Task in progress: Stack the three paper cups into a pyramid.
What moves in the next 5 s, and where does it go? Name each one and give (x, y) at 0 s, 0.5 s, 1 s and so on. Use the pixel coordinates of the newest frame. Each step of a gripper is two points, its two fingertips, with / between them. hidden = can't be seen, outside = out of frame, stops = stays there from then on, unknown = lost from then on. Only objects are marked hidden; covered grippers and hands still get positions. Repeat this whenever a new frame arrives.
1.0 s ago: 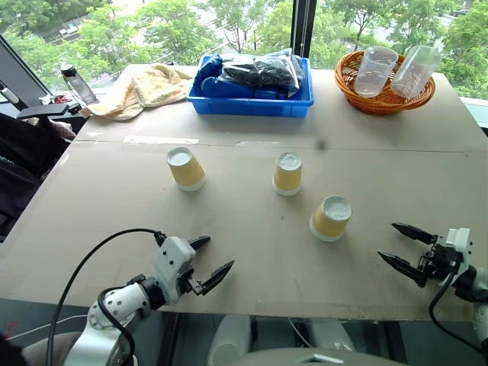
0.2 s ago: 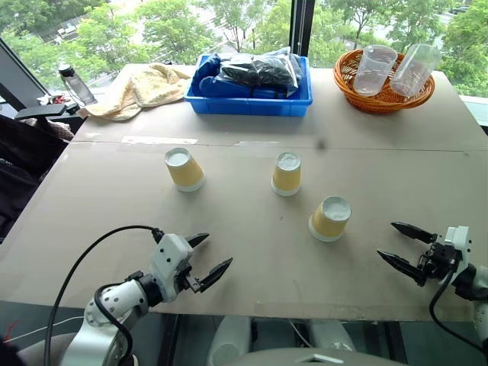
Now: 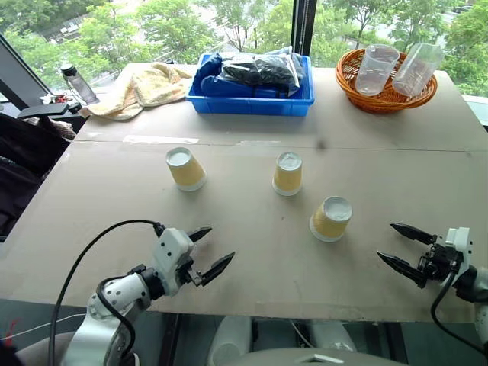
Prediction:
yellow paper cup: (287, 174) (291, 174) (295, 172) (298, 174) (299, 187) (300, 204) (300, 220) (300, 220) (298, 220) (298, 220) (292, 220)
yellow paper cup: (330, 219) (335, 220) (335, 220) (335, 220) (337, 219) (339, 219) (342, 219) (342, 219) (342, 219) (339, 217) (330, 223)
left gripper: (212, 228)/(235, 252) (250, 181)/(273, 201) (290, 156)/(313, 176) (297, 154)/(316, 168) (302, 165)/(319, 184) (307, 178)/(322, 206) (312, 192)/(326, 228) (284, 177)/(297, 220) (213, 212)/(216, 258) (221, 208)/(223, 259) (222, 209)/(224, 259)
right gripper: (390, 224)/(377, 252) (406, 204)/(393, 242) (413, 211)/(396, 246) (414, 214)/(397, 249) (413, 214)/(396, 250) (410, 213)/(393, 249) (407, 213)/(390, 248) (376, 200)/(359, 234) (354, 197)/(339, 231) (353, 201)/(340, 224) (344, 205)/(332, 228)

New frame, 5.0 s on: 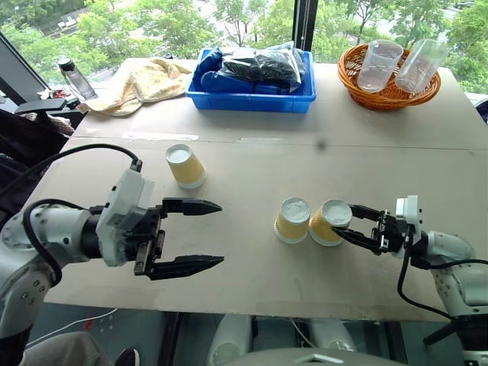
yellow paper cup: (186, 166) (186, 166) (186, 166) (191, 164) (191, 164) (189, 162) (229, 161) (277, 159) (318, 183) (329, 204) (330, 200)
left gripper: (222, 209)/(224, 259) (221, 207)/(224, 258) (211, 190)/(226, 228) (175, 156)/(210, 166) (162, 146)/(199, 155) (171, 149)/(204, 154) (213, 143)/(243, 155) (265, 135)/(291, 158) (315, 153)/(331, 188) (332, 173)/(342, 212) (335, 169)/(343, 209)
right gripper: (344, 205)/(332, 228) (339, 201)/(329, 233) (363, 202)/(357, 241) (368, 156)/(360, 194) (364, 162)/(355, 197) (363, 161)/(354, 197) (376, 159)/(368, 197) (400, 162)/(392, 201) (424, 182)/(413, 220) (428, 190)/(417, 230) (428, 189)/(417, 229)

